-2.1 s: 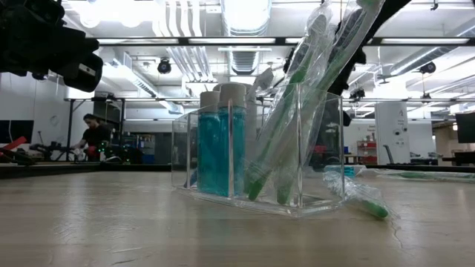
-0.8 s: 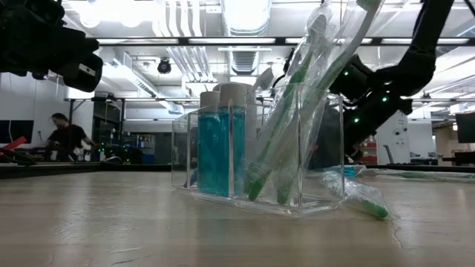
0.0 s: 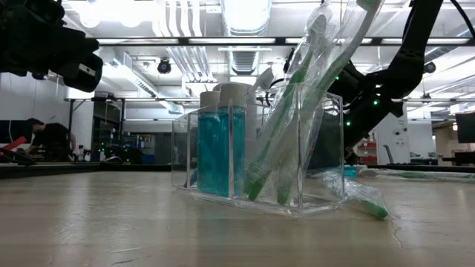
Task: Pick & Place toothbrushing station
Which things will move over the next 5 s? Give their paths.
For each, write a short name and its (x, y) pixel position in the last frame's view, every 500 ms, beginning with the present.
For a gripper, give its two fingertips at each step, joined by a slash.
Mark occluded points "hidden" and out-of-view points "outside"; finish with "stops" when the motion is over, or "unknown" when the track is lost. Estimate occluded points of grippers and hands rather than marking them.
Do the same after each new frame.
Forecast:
robot's right gripper: (303, 175)/(308, 177) (309, 177)/(313, 178) (313, 171)/(317, 172) (305, 168)/(310, 170) (305, 167)/(308, 169) (306, 169)/(309, 171) (298, 175)/(301, 176) (300, 175)/(301, 176) (300, 175)/(301, 175) (305, 163)/(306, 163) (321, 149)/(321, 149)

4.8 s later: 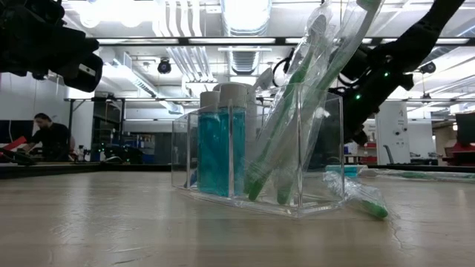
blue and white toothbrush: (304, 177) (304, 177) (304, 177) (304, 177) (304, 177) (304, 177) (306, 169) (317, 156) (338, 128) (360, 81) (348, 50)
robot's right gripper: (314, 152)/(314, 152) (330, 154)/(330, 154) (339, 161)/(339, 161) (323, 160)/(326, 162) (325, 171)/(329, 174) (326, 175)/(327, 176) (326, 171)/(326, 171) (343, 148)/(344, 148) (366, 118)/(367, 119) (403, 55)/(404, 56) (410, 4)/(410, 6)

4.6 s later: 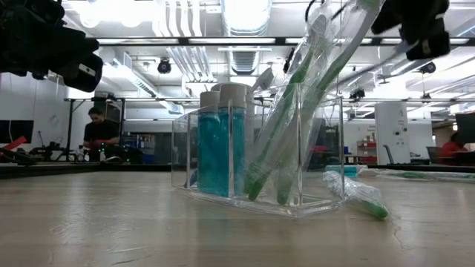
blue and white toothbrush: (364, 70) (344, 45) (324, 20) (304, 19) (281, 24) (274, 34) (271, 45) (275, 44) (282, 12) hidden hidden
robot's left gripper: (93, 53)/(81, 46) (93, 53)/(81, 46) (93, 53)/(81, 46) (93, 53)/(81, 46) (93, 53)/(81, 46) (93, 53)/(81, 46) (93, 53)/(81, 46) (93, 53)/(81, 46) (93, 53)/(81, 46) (93, 53)/(81, 46) (83, 61)/(69, 56)
robot's right gripper: (411, 42)/(412, 43) (408, 1)/(408, 3) outside outside outside (323, 1)/(324, 3) (329, 9)/(330, 11) (333, 4)/(333, 6) outside outside outside

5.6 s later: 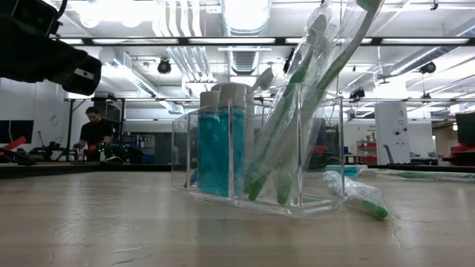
robot's left gripper: (80, 64)/(66, 59) (80, 65)/(66, 59) (61, 67)/(43, 60) (55, 62)/(36, 54) (66, 61)/(50, 54) (124, 55)/(121, 50) (124, 49)/(124, 43) (123, 45)/(123, 38) (126, 46)/(126, 39) (164, 6)/(166, 1) outside

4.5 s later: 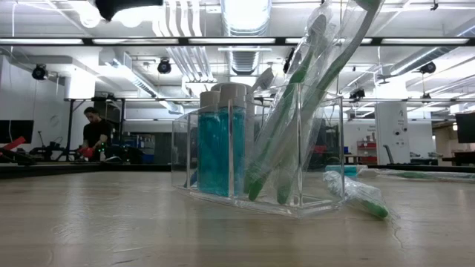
blue and white toothbrush: hidden hidden (315, 22) (295, 31) (276, 36) (241, 10) (227, 0) (228, 0) (235, 4) (240, 7) (240, 7)
robot's left gripper: (164, 6)/(166, 1) outside outside (275, 1)/outside (274, 6)/(277, 4) (264, 13)/(267, 14) (261, 13)/(263, 16) (265, 6)/(268, 8) outside stops
robot's right gripper: outside outside (367, 7)/(366, 8) (349, 19)/(348, 21) (322, 19)/(322, 20) outside outside outside outside stops

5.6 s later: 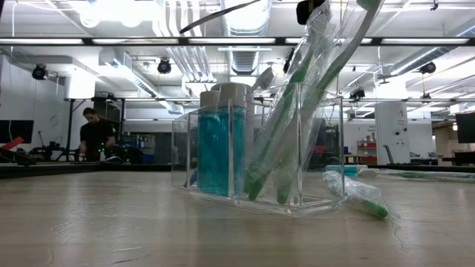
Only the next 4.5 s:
blue and white toothbrush: (239, 7) (240, 7) (239, 9) (235, 2) (243, 5) (229, 10) (209, 13) (196, 20) (212, 36) (222, 46)
robot's left gripper: outside outside (274, 0)/(276, 1) outside outside outside outside outside outside (254, 7)/outside
robot's right gripper: outside outside outside (308, 3)/(312, 13) (317, 1)/(320, 9) (325, 10)/(327, 16) (325, 17)/(327, 21) (319, 20)/(321, 24) stops

